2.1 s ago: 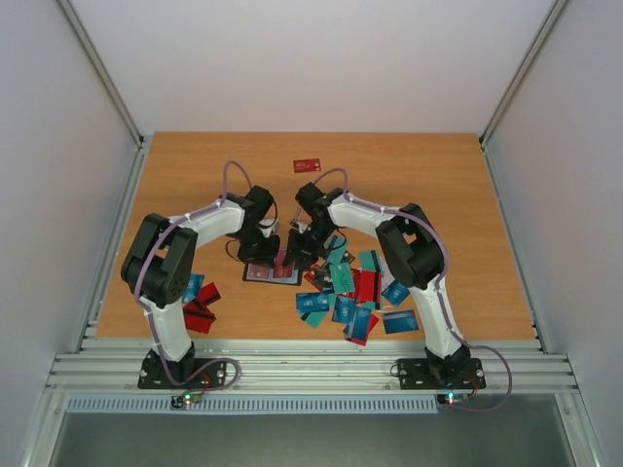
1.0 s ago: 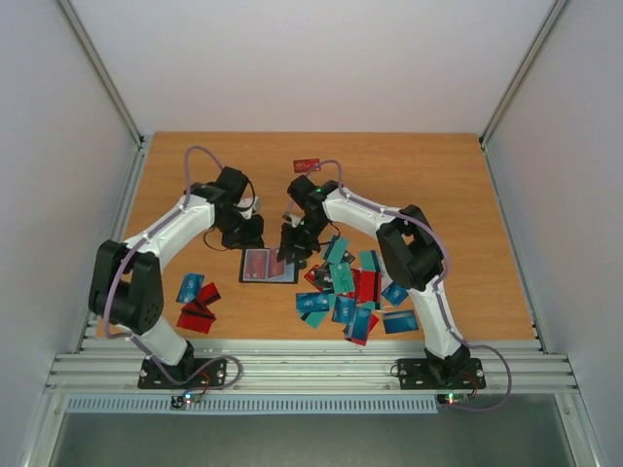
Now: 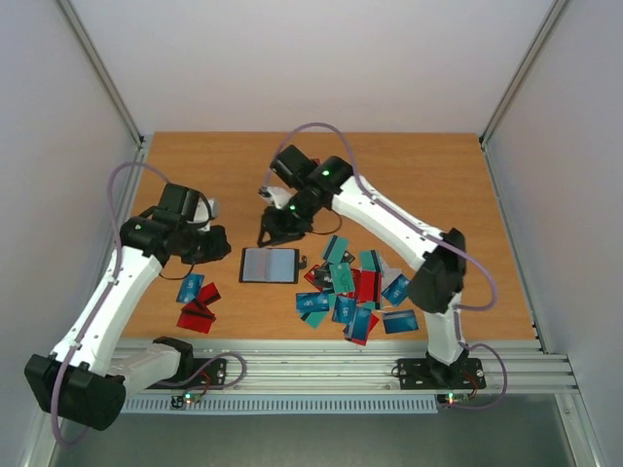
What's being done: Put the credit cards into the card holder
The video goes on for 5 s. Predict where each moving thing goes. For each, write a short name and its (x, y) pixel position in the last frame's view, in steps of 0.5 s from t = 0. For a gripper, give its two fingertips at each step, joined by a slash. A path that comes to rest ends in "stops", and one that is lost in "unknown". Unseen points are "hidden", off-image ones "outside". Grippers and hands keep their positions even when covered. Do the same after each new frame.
blue card with stripe: (358, 323) (358, 323) (358, 323) (358, 323) (358, 323) (358, 322) (358, 315) (359, 302) (347, 265) (326, 237) (313, 234)
red card with black stripe: (362, 328) (362, 328) (362, 328) (362, 328) (362, 328) (362, 327) (361, 319) (361, 305) (349, 268) (329, 242) (317, 238)
blue VIP card: (344, 309) (344, 309) (344, 309) (344, 309) (344, 309) (344, 309) (341, 305) (336, 298) stops
teal card: (342, 278) (342, 278) (342, 278) (342, 278) (342, 278) (342, 278) (339, 275) (335, 269) stops
red card with black stripe: (369, 287) (369, 287) (369, 287) (369, 287) (369, 287) (369, 287) (370, 282) (371, 274) stops
robot's left gripper: (228, 249)/(230, 249) (283, 282)/(285, 282) (323, 292)/(325, 292) (319, 305)/(320, 306) (315, 307)/(317, 307) (313, 307)/(315, 308) (312, 307)/(314, 308) (311, 303)/(312, 304) (296, 252)/(304, 254) (296, 225)/(308, 224) (299, 218)/(310, 217)
robot's right gripper: (260, 245)/(271, 243) (337, 280)/(350, 284) (364, 301)/(380, 308) (369, 335)/(388, 346) (351, 333)/(371, 345) (354, 336)/(364, 343) (354, 327)/(357, 329) (356, 313)/(356, 314) (350, 283)/(350, 283) (332, 258)/(332, 258) (321, 257)/(322, 257)

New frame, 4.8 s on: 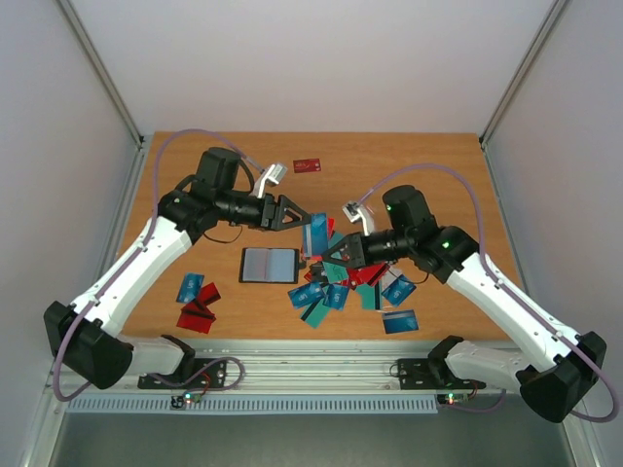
blue card with stripe: (314, 234) (310, 233) (310, 233) (311, 231) (312, 230) (312, 229) (312, 227) (322, 231) (335, 249) (327, 244) (288, 233)
red card with black stripe: (318, 238) (313, 236) (313, 236) (314, 236) (315, 235) (315, 234) (312, 234) (321, 239) (337, 275) (347, 287) (347, 288)
robot's left gripper: (299, 219)/(309, 218) (299, 212)/(310, 211) (296, 211)/(308, 212) (297, 212)/(308, 212) (297, 212)/(308, 212) (304, 213)/(310, 212) (310, 215)/(312, 214) (317, 218)/(317, 218) (337, 240)/(337, 240) (328, 232)/(328, 232) (288, 220)/(288, 220)
robot's right gripper: (324, 258)/(324, 258) (319, 255)/(319, 255) (320, 255)/(320, 255) (319, 255)/(320, 255) (320, 253)/(320, 253) (321, 252)/(321, 252) (319, 251)/(320, 251) (323, 252)/(323, 252) (342, 273)/(350, 276) (343, 257)/(361, 263) (316, 229)/(327, 237)

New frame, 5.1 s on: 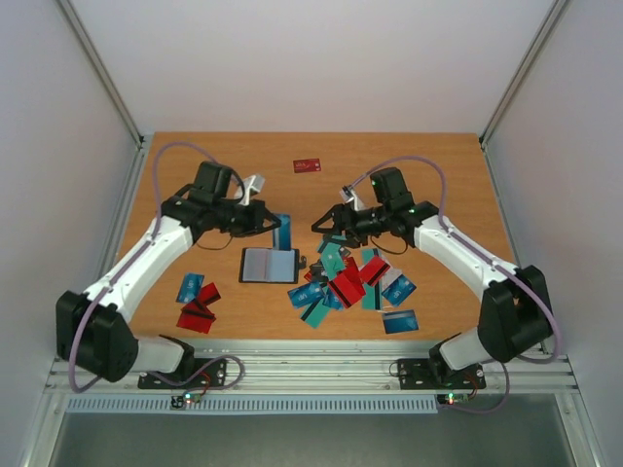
blue card with stripe: (281, 232) (254, 248) (260, 254) (263, 251) (264, 251) (265, 252) (269, 257) (274, 261) stops
robot's left gripper: (280, 223)/(280, 223) (245, 240)/(245, 240) (257, 245)/(257, 245) (260, 243)/(260, 243) (260, 243)/(260, 243) (262, 245)/(262, 245) (265, 248)/(265, 248) (271, 254)/(271, 254) stops
robot's right gripper: (313, 229)/(324, 237) (284, 242)/(293, 248) (277, 258)/(282, 261) (288, 265)/(289, 266) (295, 271)/(295, 271) (295, 270)/(295, 270) (297, 270)/(297, 270) (301, 267)/(302, 267) stops

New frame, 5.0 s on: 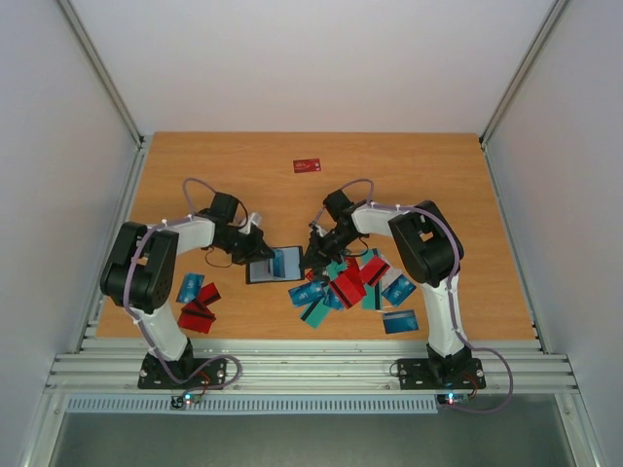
robot's left gripper: (274, 256)/(274, 256) (276, 256)/(276, 256) (274, 259)/(279, 256) (262, 260)/(278, 254) (261, 265)/(276, 261) (266, 264)/(281, 259) (274, 263)/(288, 258) (276, 262)/(289, 256) (272, 260)/(280, 258) (276, 260)/(277, 260) (279, 263)/(279, 263)
robot's right gripper: (302, 267)/(302, 267) (302, 267)/(302, 267) (302, 266)/(302, 266) (301, 265)/(301, 265) (300, 264)/(300, 264) (300, 264)/(300, 264) (300, 264)/(300, 264) (301, 263)/(301, 263) (298, 257)/(304, 261) stops

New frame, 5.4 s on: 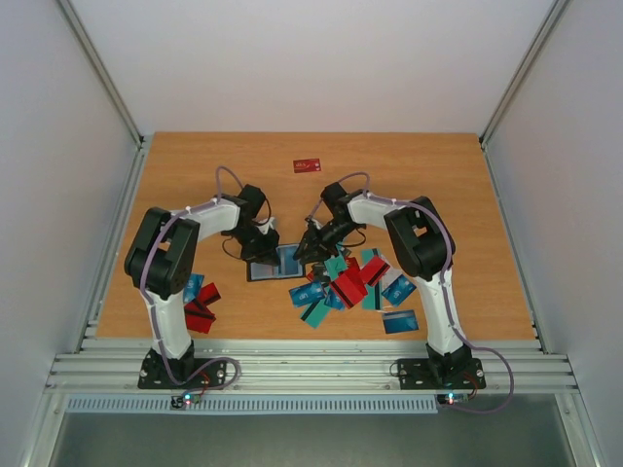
robot's left gripper: (279, 264)/(279, 264) (279, 264)/(279, 264) (279, 264)/(279, 264) (279, 264)/(279, 264) (279, 263)/(279, 263) (272, 254)/(278, 252) (251, 252)/(260, 249) (222, 250)/(235, 247) (221, 252)/(234, 249) (268, 265)/(279, 265) (318, 271)/(330, 273)
robot's right gripper: (295, 258)/(301, 262) (295, 260)/(301, 264) (294, 260)/(300, 263) (292, 259)/(297, 262) (291, 259)/(296, 261) (288, 258)/(294, 260) (287, 260)/(293, 262) (238, 247)/(246, 249) (273, 244)/(282, 245) (339, 271)/(349, 275) (353, 296)/(366, 304)

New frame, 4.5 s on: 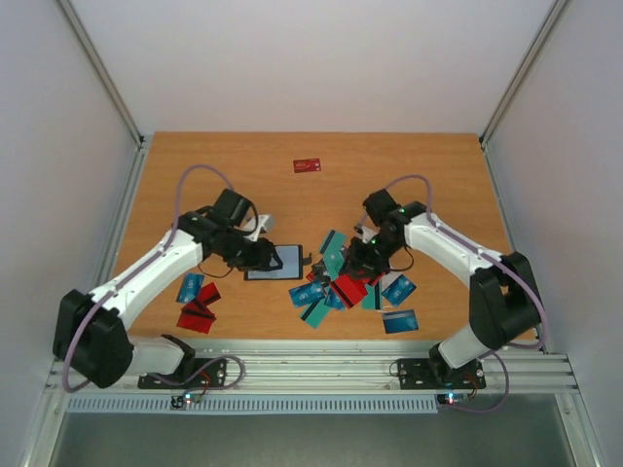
red card with black stripe: (349, 288) (349, 288) (349, 289) (351, 290) (351, 290) (350, 296) (352, 303) (356, 303) (356, 303) (353, 303) (349, 304)
red card with black stripe: (374, 270) (374, 270) (374, 270) (374, 270) (374, 270) (370, 269) (365, 266) stops
robot's left gripper: (270, 266)/(282, 266) (320, 271)/(331, 272) (333, 274)/(344, 276) (337, 282)/(347, 283) (338, 282)/(347, 283) (332, 290)/(340, 291) (338, 299)/(344, 299) (340, 300)/(345, 299) (340, 293)/(346, 293) (336, 290)/(345, 291) (335, 293)/(346, 295)
robot's right gripper: (341, 273)/(351, 276) (353, 296)/(366, 304) (350, 298)/(362, 309) (351, 294)/(361, 306) (350, 295)/(359, 306) (350, 298)/(358, 308) (347, 294)/(354, 303) (345, 291)/(352, 300) (350, 289)/(359, 298) (364, 297)/(376, 305) (353, 303)/(365, 310)

